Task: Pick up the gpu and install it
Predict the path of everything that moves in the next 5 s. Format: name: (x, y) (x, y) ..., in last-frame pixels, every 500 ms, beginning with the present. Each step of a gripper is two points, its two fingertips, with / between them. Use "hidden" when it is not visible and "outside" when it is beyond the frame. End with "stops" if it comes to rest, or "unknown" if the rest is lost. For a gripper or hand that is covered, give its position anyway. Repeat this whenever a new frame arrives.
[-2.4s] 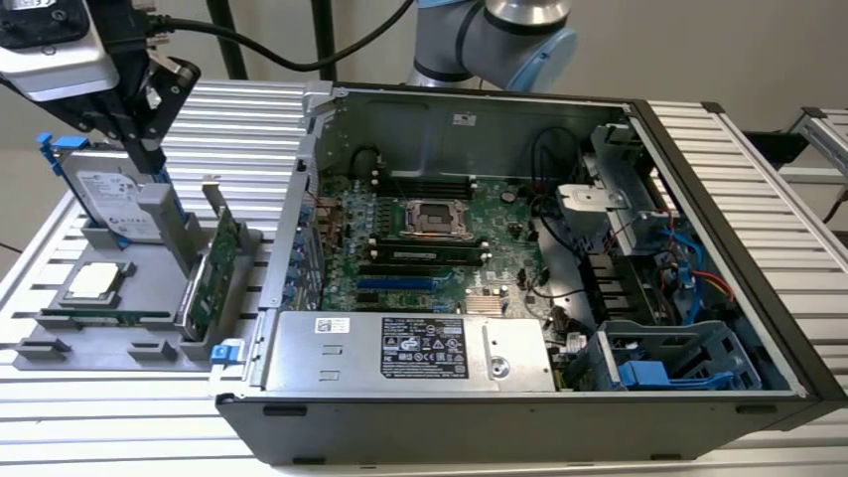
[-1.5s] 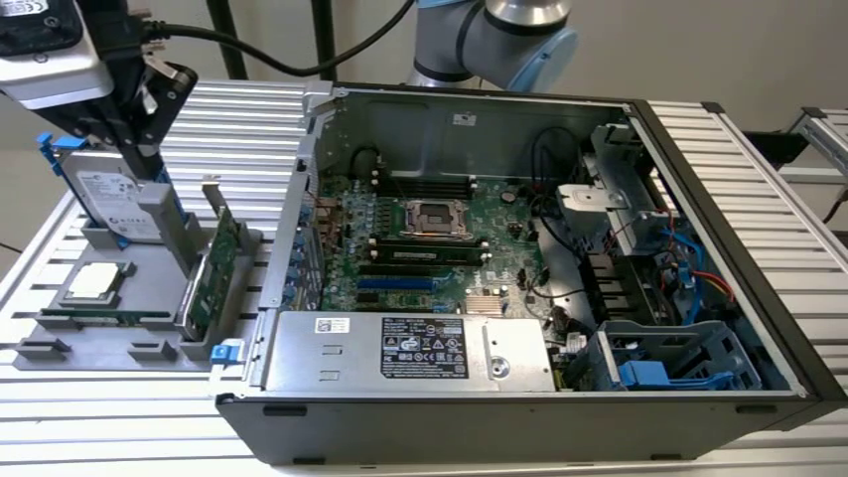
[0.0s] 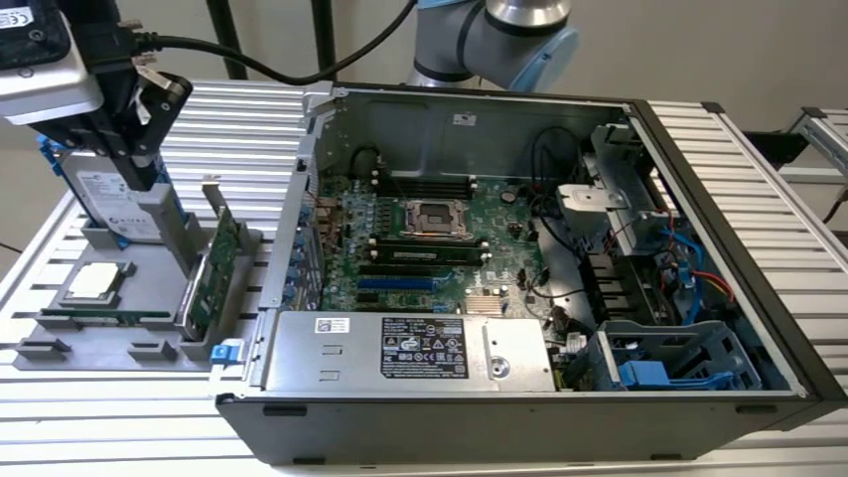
black two-finger gripper: (138, 188)/(146, 188) (136, 191)/(144, 191) (134, 193)/(142, 193) (133, 194)/(141, 194) (132, 195)/(140, 195) (132, 195)/(140, 195) (131, 195)/(141, 195) (127, 194)/(143, 195) (109, 191)/(159, 195) stops

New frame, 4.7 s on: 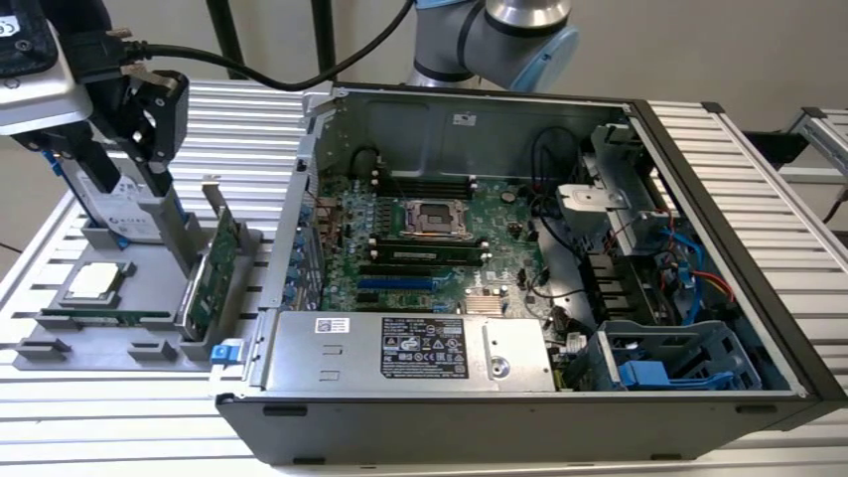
black two-finger gripper: (110, 192)/(159, 196) (112, 195)/(161, 198) (113, 197)/(164, 200) (116, 201)/(166, 203) (118, 203)/(168, 205) (119, 206)/(170, 207) (121, 209)/(171, 210) (123, 211)/(173, 212) stops

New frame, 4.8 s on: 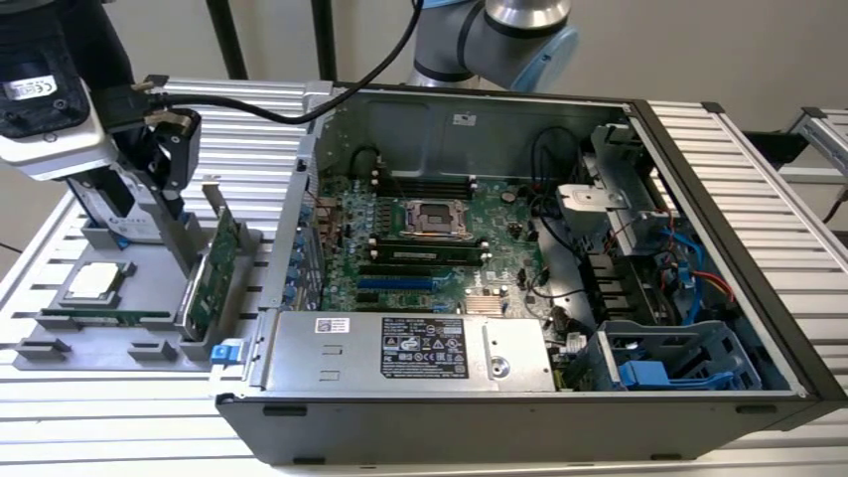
black two-finger gripper: (126, 216)/(175, 217) (127, 217)/(176, 218) (128, 218)/(177, 220) (129, 220)/(178, 222) (130, 223)/(179, 223) (132, 225)/(180, 225) (132, 226)/(181, 226) (133, 227)/(182, 227) stops

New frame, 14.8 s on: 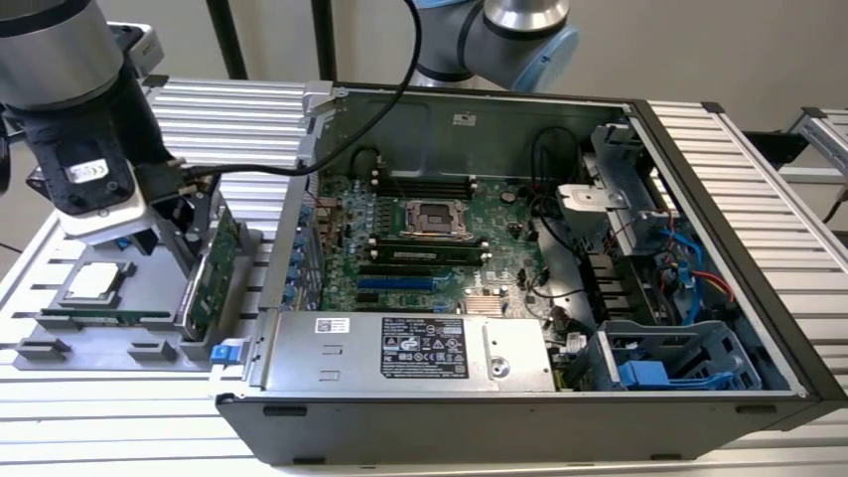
black two-finger gripper: (150, 254)/(195, 253) (151, 256)/(195, 254) (151, 257)/(195, 255) (152, 258)/(196, 257) (153, 260)/(197, 258) (154, 262)/(198, 259) (155, 263)/(199, 261) (156, 265)/(200, 263) stops

